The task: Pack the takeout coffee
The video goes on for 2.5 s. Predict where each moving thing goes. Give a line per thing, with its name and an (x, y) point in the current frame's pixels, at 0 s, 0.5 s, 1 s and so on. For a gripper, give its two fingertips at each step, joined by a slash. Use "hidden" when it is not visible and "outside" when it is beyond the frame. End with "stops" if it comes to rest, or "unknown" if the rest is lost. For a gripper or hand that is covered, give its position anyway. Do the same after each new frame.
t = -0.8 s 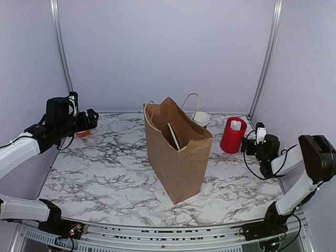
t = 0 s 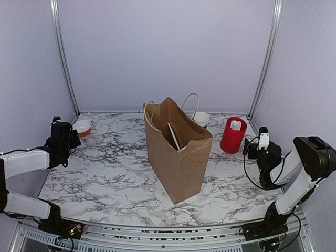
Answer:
robot's left gripper: (55, 141)/(73, 134) (54, 149)/(71, 143) (58, 141)/(76, 136) stops

